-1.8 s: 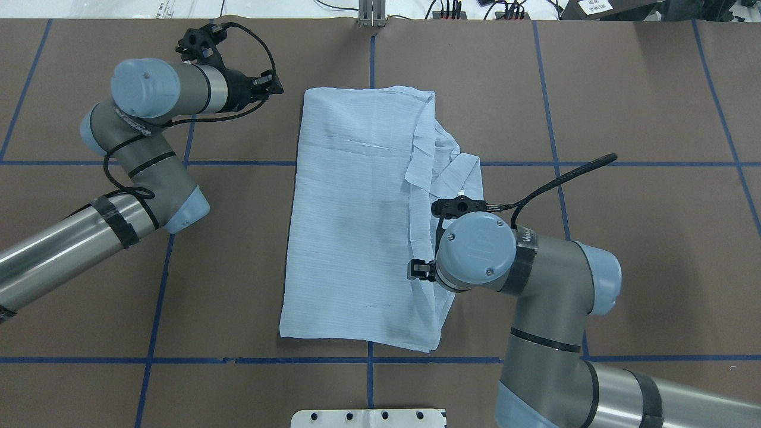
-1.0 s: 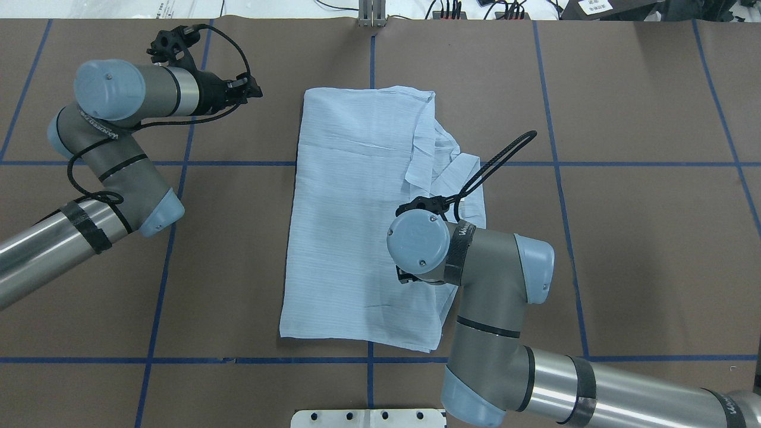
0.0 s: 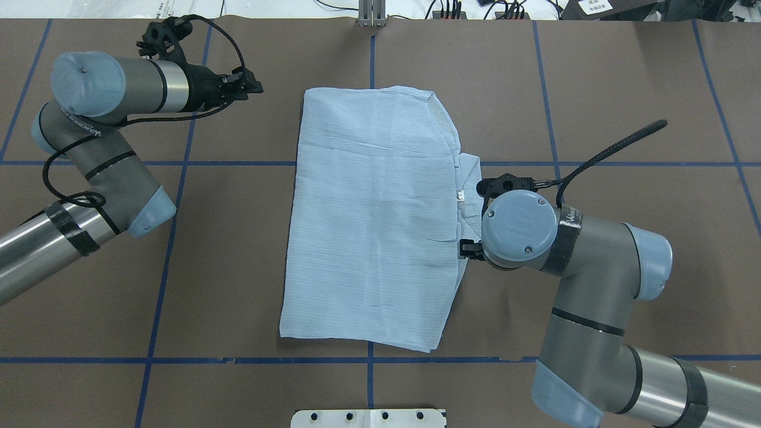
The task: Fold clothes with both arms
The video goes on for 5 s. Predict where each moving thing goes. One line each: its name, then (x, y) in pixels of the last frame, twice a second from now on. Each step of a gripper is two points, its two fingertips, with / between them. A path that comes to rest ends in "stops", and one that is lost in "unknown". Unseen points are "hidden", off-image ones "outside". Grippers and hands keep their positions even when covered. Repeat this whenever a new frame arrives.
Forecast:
robot's left gripper: (248, 95)/(262, 88) (256, 105)/(270, 98) (245, 125)/(272, 105) (240, 130)/(269, 105) (240, 131)/(268, 106) (240, 130)/(269, 105) (240, 131)/(268, 106) (237, 132)/(265, 107) (234, 132)/(263, 107) (234, 131)/(263, 105) (242, 165)/(268, 134)
robot's right gripper: (477, 256)/(525, 257) (431, 275)/(469, 305) (412, 298)/(437, 340) (411, 317)/(430, 360) (413, 323)/(430, 361) (417, 326)/(431, 360) (418, 328)/(430, 357) (419, 327)/(429, 352) (419, 333)/(424, 344) (415, 333)/(415, 333) (415, 326)/(415, 326)

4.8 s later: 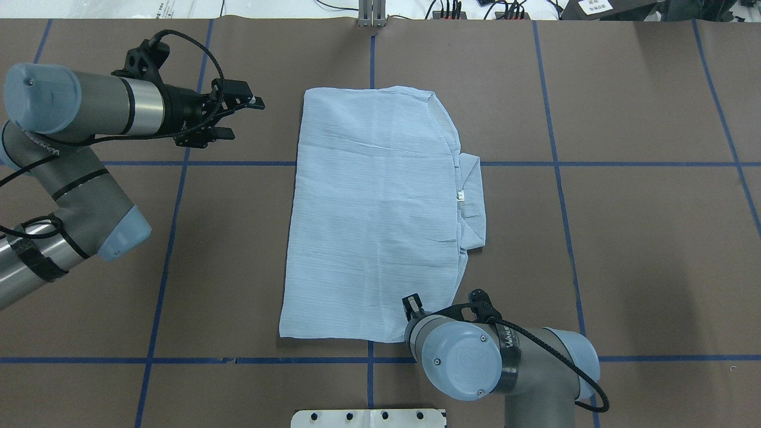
robot's left gripper: (237, 136)/(264, 109) (253, 228)/(280, 196) (270, 310)/(299, 281) (274, 332)/(303, 306) (278, 342)/(305, 318) (279, 346)/(305, 323) (281, 345)/(304, 324) (292, 338)/(300, 330) (304, 326)/(304, 326) (314, 350)/(314, 350) (313, 334)/(313, 334)
robot's right gripper: (415, 327)/(415, 327) (417, 326)/(417, 326) (418, 326)/(418, 326) (418, 327)/(419, 328) (418, 328)/(418, 328) (418, 328)/(418, 328) (418, 328)/(419, 328) (419, 329)/(419, 329) (422, 331)/(422, 331) (434, 343)/(434, 343) (444, 311)/(445, 311)

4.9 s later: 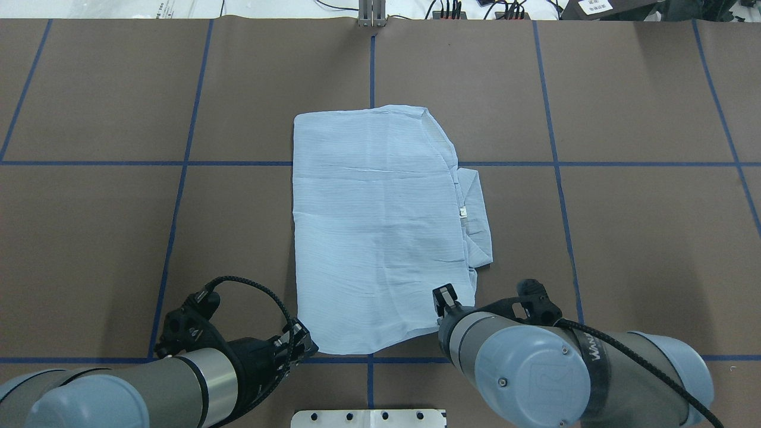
light blue shirt: (383, 231) (381, 207) (379, 191) (379, 177) (379, 169) stops
robot's left gripper: (313, 342)/(313, 342) (318, 247)/(318, 247) (315, 159)/(316, 159) (316, 114)/(316, 114) (309, 95)/(309, 95) (303, 98)/(313, 91) (259, 78)/(281, 67) (125, 46)/(150, 49) outside outside outside
robot's right gripper: (444, 320)/(444, 320) (439, 244)/(439, 244) (425, 174)/(426, 174) (420, 128)/(420, 128) (417, 103)/(417, 104) (411, 98)/(415, 103) (451, 64)/(477, 88) (575, 60)/(614, 72) (742, 72)/outside outside outside

